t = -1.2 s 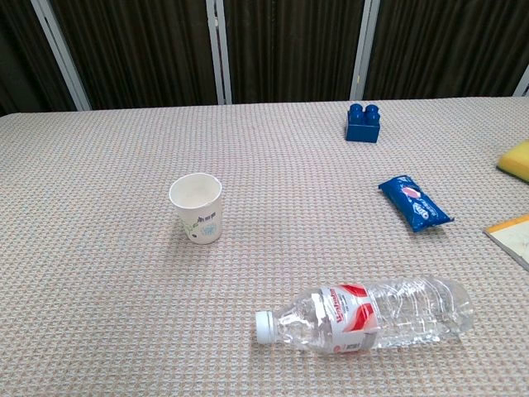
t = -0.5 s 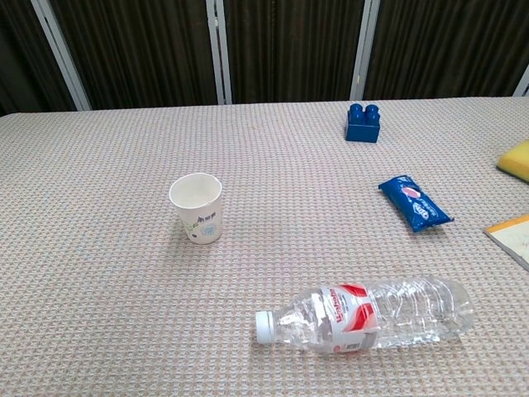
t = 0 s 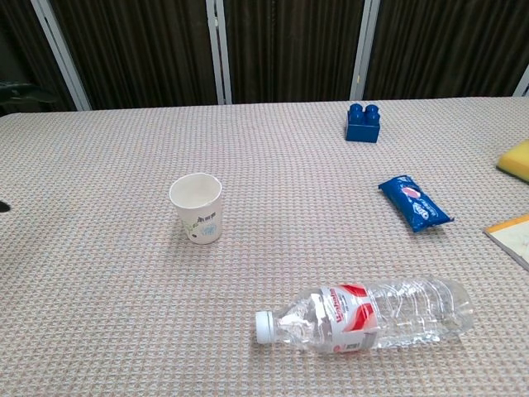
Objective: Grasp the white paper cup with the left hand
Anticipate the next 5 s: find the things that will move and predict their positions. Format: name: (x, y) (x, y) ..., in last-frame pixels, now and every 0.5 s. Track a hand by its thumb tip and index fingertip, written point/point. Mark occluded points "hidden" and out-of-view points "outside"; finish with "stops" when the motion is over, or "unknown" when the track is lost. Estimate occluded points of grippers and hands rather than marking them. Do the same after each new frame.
white paper cup: (198, 208) (198, 208) (197, 209) (197, 211) (183, 217) (155, 220) (146, 215) (144, 219) (148, 218) (157, 208) (162, 202)
left robot hand: (9, 208)/(56, 100) (134, 215)/(175, 129) (186, 226)/(216, 163) (192, 226)/(207, 181) (175, 228)/(185, 191) (143, 236)/(162, 194) (142, 236)/(172, 186) (150, 241)/(176, 201) (159, 238)/(177, 203) (174, 220)/(183, 183) (180, 206)/(180, 167)

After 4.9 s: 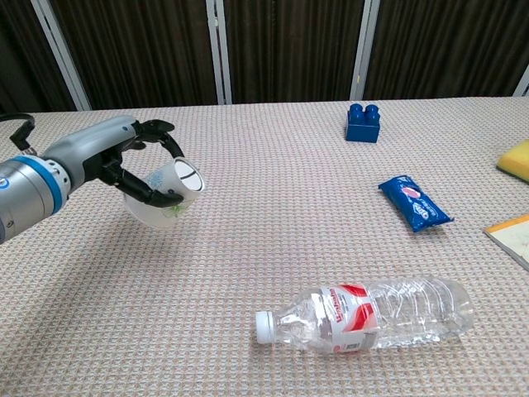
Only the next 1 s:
white paper cup: (164, 194) (157, 232) (144, 236)
left robot hand: (183, 198)/(182, 160) (169, 236)/(174, 196) (137, 243)/(147, 198)

